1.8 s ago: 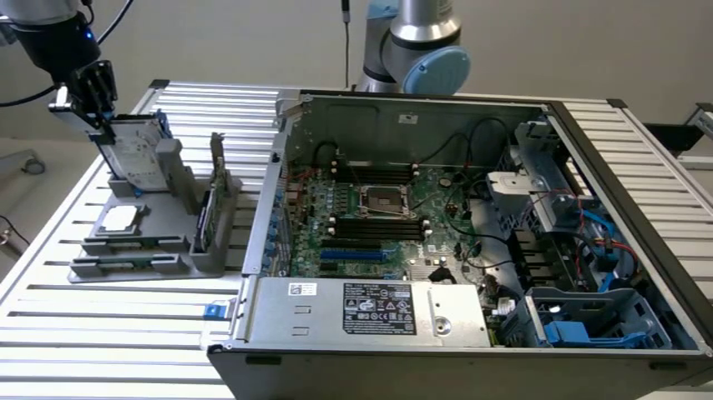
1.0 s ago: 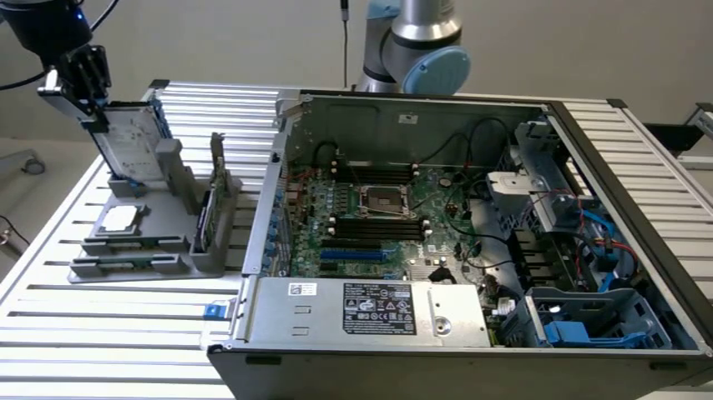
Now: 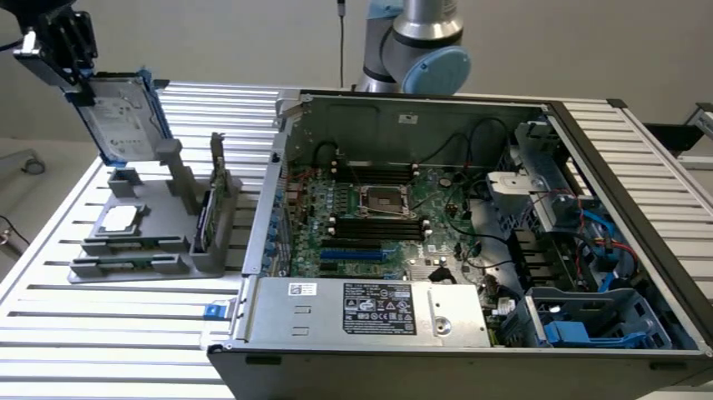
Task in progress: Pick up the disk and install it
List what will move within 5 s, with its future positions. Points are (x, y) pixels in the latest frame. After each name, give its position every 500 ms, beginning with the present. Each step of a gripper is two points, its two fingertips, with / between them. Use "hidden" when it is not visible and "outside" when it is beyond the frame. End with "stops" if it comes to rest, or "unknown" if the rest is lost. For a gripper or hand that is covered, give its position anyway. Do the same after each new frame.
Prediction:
hard disk in blue caddy: (123, 118) (120, 105) (128, 91) (138, 77) (148, 61) (164, 45) (181, 38) (198, 36) (212, 39) (227, 43) (243, 45)
gripper: (93, 93)/(86, 101) (90, 78)/(83, 87) (99, 63)/(93, 71) (109, 47)/(103, 55) (119, 29)/(113, 37) (131, 11)/(125, 18) (146, 3)/(141, 10) (165, 3)/(160, 10) (183, 5)/(179, 13) (196, 9)/(192, 17) (207, 14)/(204, 22)

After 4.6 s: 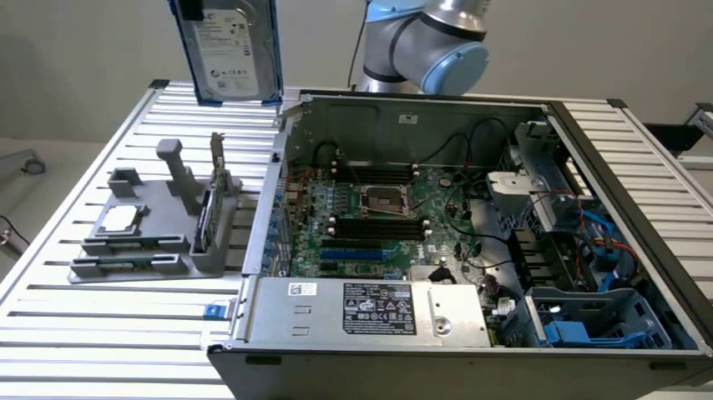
hard disk in blue caddy: (230, 43) (247, 46) (264, 48) (281, 50) (301, 53) (322, 55) (342, 60) (359, 64) (374, 68) (390, 74) (406, 80)
gripper: (198, 10)/(194, 18) (211, 15)/(208, 23) (231, 17)/(228, 26) (250, 19)/(249, 28) (271, 21)/(270, 30) (291, 23)/(291, 32) (311, 26)/(312, 36) (329, 30)/(330, 40) (343, 35)/(345, 45) (358, 40)/(361, 50) (374, 46)/(378, 56)

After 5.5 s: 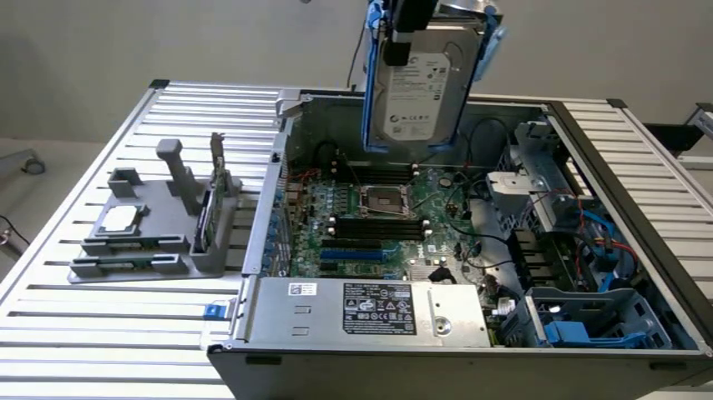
hard disk in blue caddy: (422, 86) (440, 94) (457, 101) (473, 109) (489, 119) (504, 131) (520, 144) (536, 158) (550, 174) (563, 196) (576, 212)
gripper: (391, 52)/(395, 63) (406, 59)/(412, 71) (422, 67)/(428, 79) (438, 75)/(445, 88) (454, 85)/(462, 99) (469, 96)/(478, 111) (485, 108)/(495, 125) (499, 123)/(510, 141) (511, 140)/(523, 160) (523, 160)/(537, 182) (536, 180)/(551, 205)

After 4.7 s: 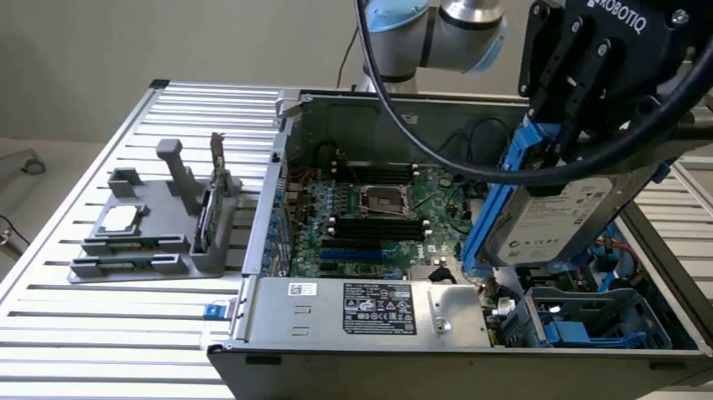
hard disk in blue caddy: (567, 203) (582, 217) (601, 227) (621, 231) (634, 238) (642, 244) (644, 250) (640, 256) (638, 257) stops
gripper: (528, 168)/(542, 191) (543, 187)/(560, 212) (574, 191)/(593, 216) (600, 195)/(620, 221) (617, 202)/(638, 228) (629, 208)/(650, 234) (628, 216)/(648, 242) (625, 221)/(645, 247) (624, 224)/(644, 249) stops

